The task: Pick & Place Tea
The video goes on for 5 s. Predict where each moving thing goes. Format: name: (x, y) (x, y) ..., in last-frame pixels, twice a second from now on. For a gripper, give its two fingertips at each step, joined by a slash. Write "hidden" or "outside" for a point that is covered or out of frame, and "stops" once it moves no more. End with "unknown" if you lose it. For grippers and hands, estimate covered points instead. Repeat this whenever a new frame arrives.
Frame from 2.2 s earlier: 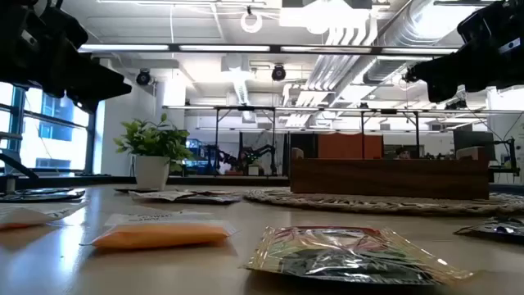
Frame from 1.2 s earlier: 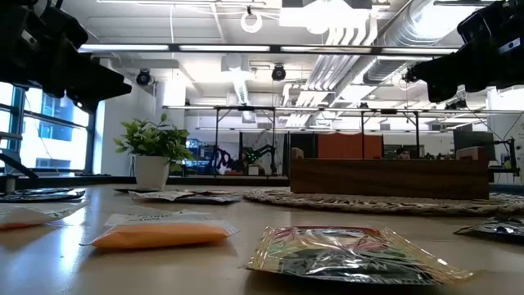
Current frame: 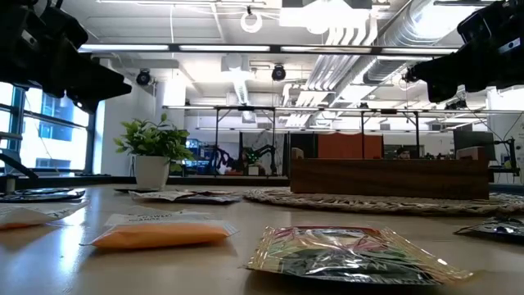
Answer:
robot's left gripper: (129, 92)/(122, 83) (129, 92)/(122, 83) (129, 92)/(122, 83) (129, 92)/(122, 83) (129, 92)/(122, 83) (137, 70)/(133, 62) (139, 66)/(138, 60) (131, 102)/(132, 96) (128, 103)/(133, 95) (128, 101)/(133, 93) (137, 75)/(139, 66)
robot's right gripper: (414, 68)/(411, 69) (414, 68)/(411, 69) (414, 68)/(411, 69) (414, 68)/(411, 69) (414, 68)/(411, 69) (413, 68)/(411, 69) (410, 52)/(408, 54) (401, 60)/(400, 62) (400, 53)/(399, 55) (372, 34)/(367, 45) (342, 32)/(334, 48)

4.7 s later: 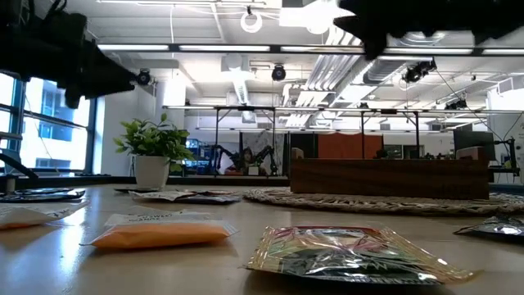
black foil tea packet: (499, 230) (499, 230) (499, 230) (499, 230) (499, 229) (489, 227) (472, 223) (455, 220) (391, 179) (335, 117) (317, 136)
robot's right gripper: (334, 0)/(327, 15) (416, 48)/(400, 78) outside/(495, 197) outside/(492, 232) (504, 264)/(488, 258) (444, 196)/(438, 195) (452, 221)/(411, 215) (440, 272)/(402, 258) (370, 225)/(366, 225) (312, 82)/(313, 82) (310, 134)/(310, 134)

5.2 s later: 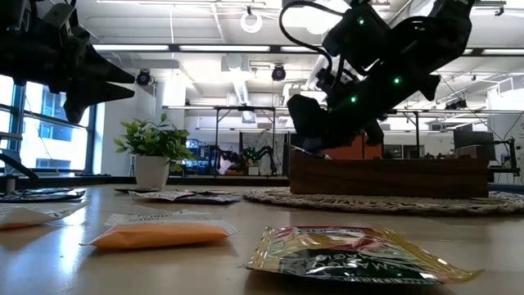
black foil tea packet: (311, 151) (309, 153) (309, 157) (312, 156) (315, 156) (318, 156) (318, 156) (318, 156) (318, 156) (323, 156) (323, 156)
black foil tea packet: (208, 199) (208, 199) (208, 199) (208, 199) (208, 199) (208, 199) (208, 199) (208, 199) (205, 197) (234, 167) (304, 128)
wooden tea box: (390, 176) (383, 175) (382, 175) (380, 176) (379, 176) (377, 176) (377, 176) (377, 176) (377, 176) (383, 176) (384, 176)
robot's right gripper: (303, 150)/(303, 150) (295, 150)/(301, 151) (301, 112)/(305, 112) (304, 145)/(304, 145) (306, 157)/(306, 157) (263, 94)/(263, 94) (189, 145)/(197, 146) (209, 181)/(219, 182) (224, 218)/(228, 217) (238, 135)/(238, 135) (313, 120)/(313, 120)

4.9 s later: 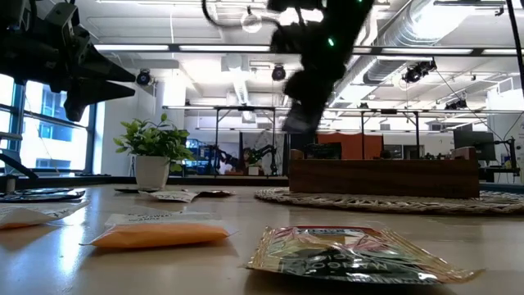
black foil tea packet: (298, 123) (327, 151) (325, 159) stops
black foil tea packet: (43, 197) (43, 197) (43, 197) (43, 197) (43, 197) (43, 197) (52, 199) (92, 201) (92, 201) (92, 201) (86, 201)
robot's left gripper: (134, 89)/(135, 77) (135, 89)/(135, 77) (134, 90)/(135, 77) (132, 95)/(132, 84) (108, 102)/(108, 92) (60, 164)/(57, 158) (61, 198)/(54, 198) (131, 159)/(121, 156) (77, 158)/(75, 155) (60, 196)/(68, 192) (67, 196)/(75, 188)
robot's right gripper: (306, 110)/(306, 110) (327, 137)/(327, 137) (316, 135)/(317, 128) (246, 106)/(251, 105) (215, 99)/(220, 101) (215, 101)/(221, 103) (216, 101)/(221, 103) (215, 100)/(220, 102) (162, 129)/(167, 132) (128, 195)/(128, 195) (113, 193)/(113, 193)

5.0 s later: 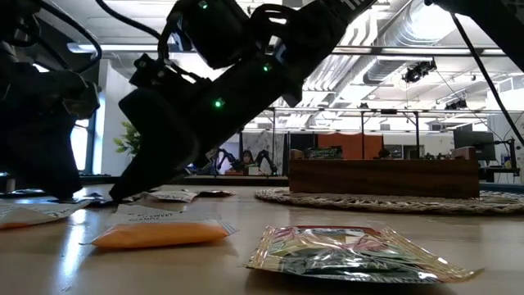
black foil tea packet: (86, 201) (87, 200) (88, 200) (103, 192) (174, 158) (245, 123) (292, 111) (303, 132) (313, 153) (318, 161) (318, 161)
robot's left gripper: (67, 196)/(75, 188) (67, 202)/(77, 194) (80, 197)/(88, 188) (85, 194)/(85, 194) (111, 161)/(111, 161) (231, 90)/(231, 90) (302, 104)/(302, 104) (312, 126)/(312, 126) (311, 123)/(309, 133) (247, 81)/(252, 85) (166, 79)/(173, 79)
robot's right gripper: (113, 193)/(113, 193) (121, 208)/(121, 208) (112, 204)/(112, 204) (111, 201)/(111, 201) (182, 119)/(182, 119) (328, 62)/(328, 63) (380, 86)/(380, 86) (391, 101)/(391, 101) (389, 92)/(389, 93) (387, 86)/(387, 87) (387, 85)/(387, 85)

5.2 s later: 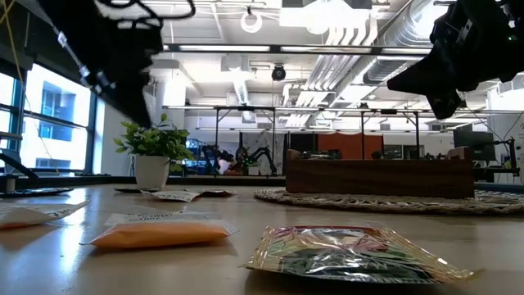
black foil tea packet: (36, 193) (36, 193) (36, 193) (95, 197) (115, 198) (115, 198) (115, 198) (117, 196) (125, 185) (135, 171) (139, 162)
robot's left gripper: (148, 123)/(153, 124) (78, 148)/(84, 151) (41, 174)/(49, 180) (101, 195)/(98, 196) (133, 144)/(130, 138) (91, 170)/(92, 168) (47, 191)/(62, 182) (61, 198)/(80, 191) (98, 196)/(114, 190) (121, 185)/(133, 181) (125, 183)/(126, 183)
robot's right gripper: (387, 83)/(387, 84) (385, 82)/(385, 82) (385, 81)/(385, 82) (385, 80)/(385, 80) (380, 65)/(380, 66) (272, 73)/(272, 73) (170, 151)/(170, 151) (155, 200)/(155, 200) (154, 202)/(154, 202) stops

